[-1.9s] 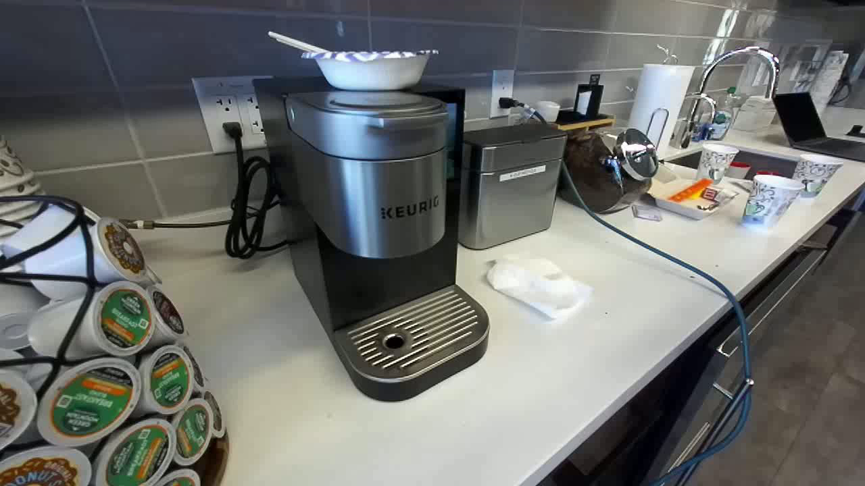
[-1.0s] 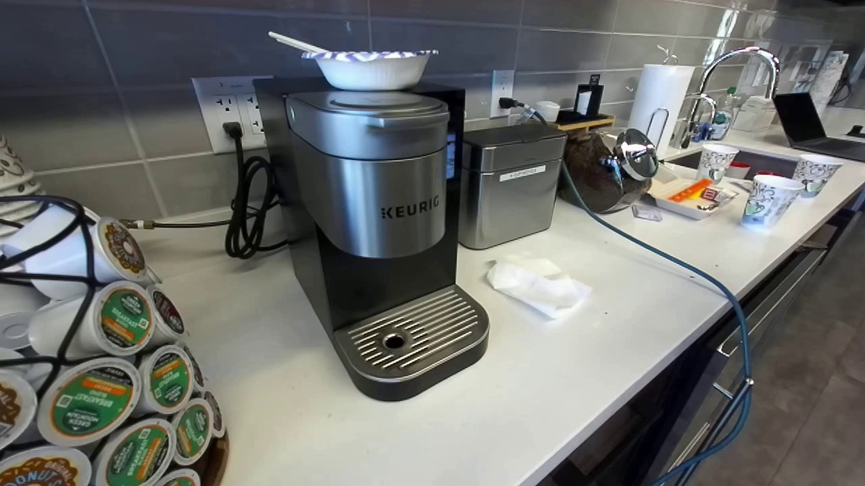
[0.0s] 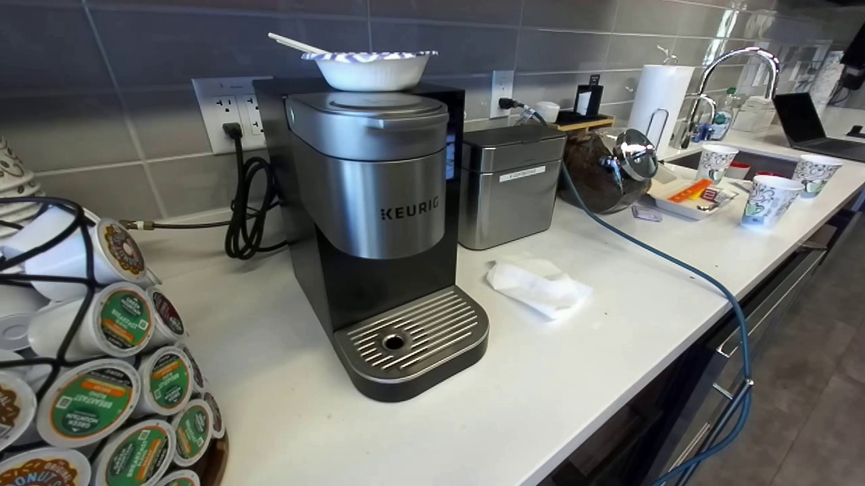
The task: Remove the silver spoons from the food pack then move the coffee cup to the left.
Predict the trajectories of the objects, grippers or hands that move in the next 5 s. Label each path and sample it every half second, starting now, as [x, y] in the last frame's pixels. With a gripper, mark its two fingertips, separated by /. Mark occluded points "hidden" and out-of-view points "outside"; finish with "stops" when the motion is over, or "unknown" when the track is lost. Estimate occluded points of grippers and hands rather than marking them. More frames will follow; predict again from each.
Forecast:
gripper: outside/[854, 86] outside/[850, 82] [812, 92]/[779, 106] [758, 120]/[735, 130] [738, 143]/[714, 152] [725, 174]/[698, 186] [722, 191]/[695, 203] [724, 197]/[699, 209] [714, 201]/[705, 205] [711, 197]/[710, 197] [714, 195]/[700, 202]

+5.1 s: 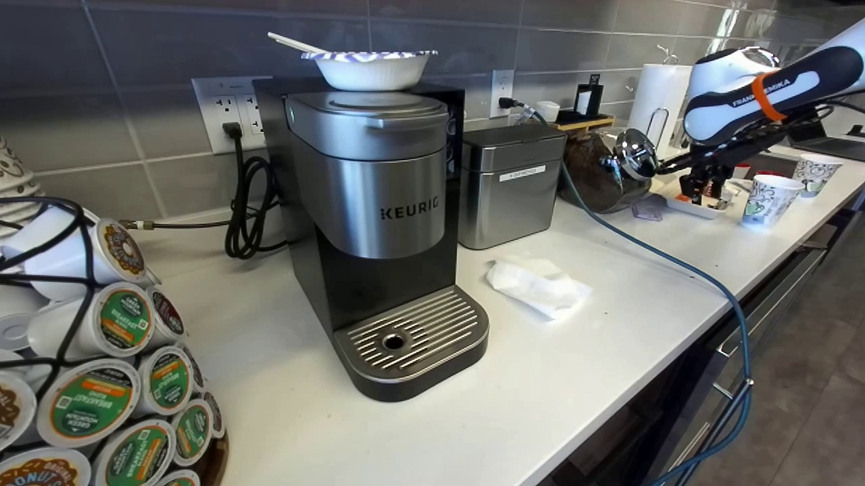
silver spoon: [711, 200] [711, 200] hidden hidden hidden hidden [685, 140] [680, 140] [675, 140] [666, 141] [642, 157]
silver spoon: [714, 203] [714, 203] hidden hidden hidden hidden [685, 142] [680, 142] [675, 142] [666, 143] [642, 158]
gripper: [715, 196]/[698, 205] [729, 191]/[701, 208] [726, 194]/[704, 208] [724, 206]/[718, 210] [722, 189]/[720, 190] [709, 152]/[707, 154] [707, 143]/[705, 144] [742, 155]/[741, 157] [731, 148]/[729, 149] [694, 147]/[694, 148] [679, 155]/[680, 156]

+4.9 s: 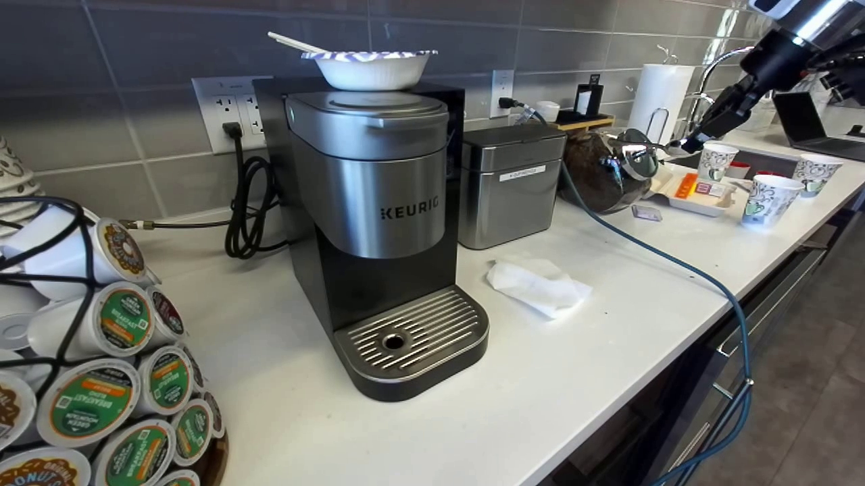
silver spoon: [651, 144] [615, 190] [591, 230] [580, 242] [574, 244] [567, 247] stops
silver spoon: [651, 146] [615, 191] [590, 231] [579, 245] [572, 249] [565, 253] stops
gripper: [686, 149]/[686, 151] [662, 188]/[664, 190] [639, 228]/[641, 230] [604, 231]/[606, 232] [601, 228]/[624, 240] [650, 179]/[686, 203] [699, 177]/[726, 201] [730, 175]/[746, 201] [793, 177]/[789, 201] [820, 169]/[806, 192] [828, 160]/[819, 183]

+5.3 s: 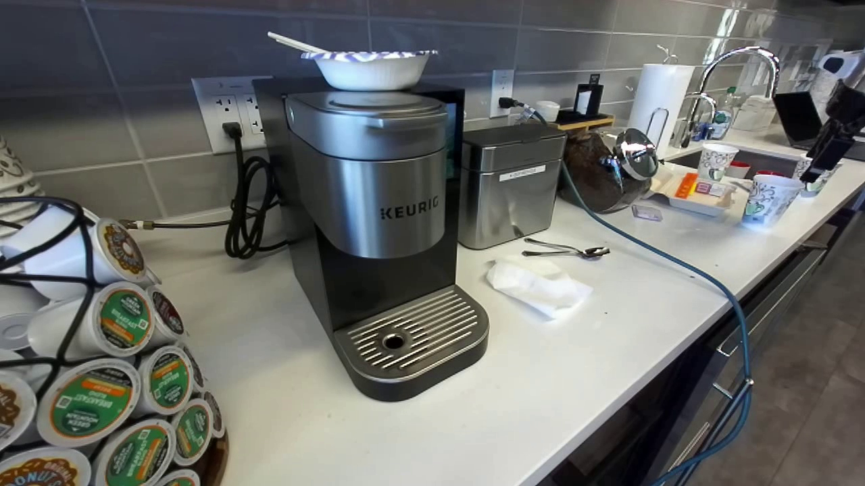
patterned paper coffee cup: [769, 201] [769, 201] [769, 203] [761, 196] [735, 171] [715, 158] [697, 148] [658, 151] [612, 157] [592, 163] [577, 176]
gripper: [810, 158]/[806, 180] [783, 177]/[781, 190] [777, 189]/[777, 195] [779, 189]/[779, 189] [757, 160]/[758, 160] [709, 133]/[710, 133] [716, 127]/[717, 128] [678, 139]/[679, 139] [628, 143]/[629, 143] [608, 148]/[608, 149] [587, 158]/[588, 159]

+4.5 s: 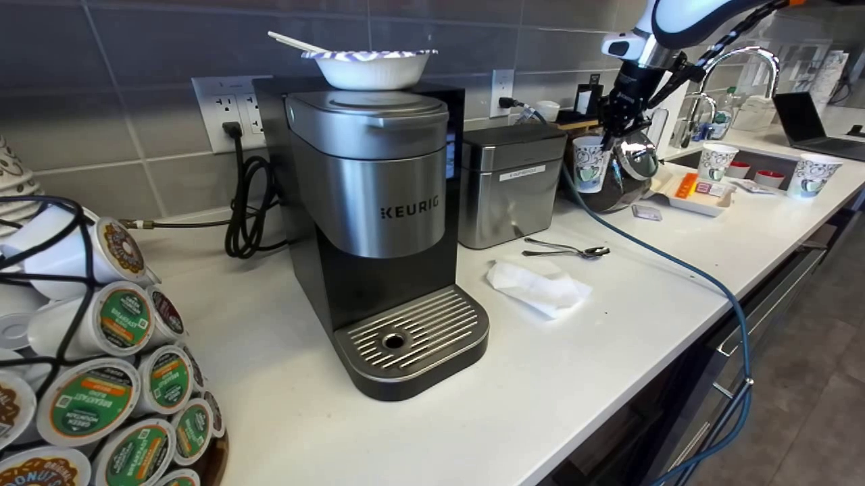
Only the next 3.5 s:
patterned paper coffee cup: [591, 163] [576, 177] [564, 189] stops
gripper: [606, 148]/[607, 149] [586, 160]/[587, 160] [578, 174]/[579, 174] [572, 166]/[589, 174] [591, 144]/[633, 151] [598, 168]/[645, 175] [581, 169]/[615, 190] [603, 170]/[623, 200]

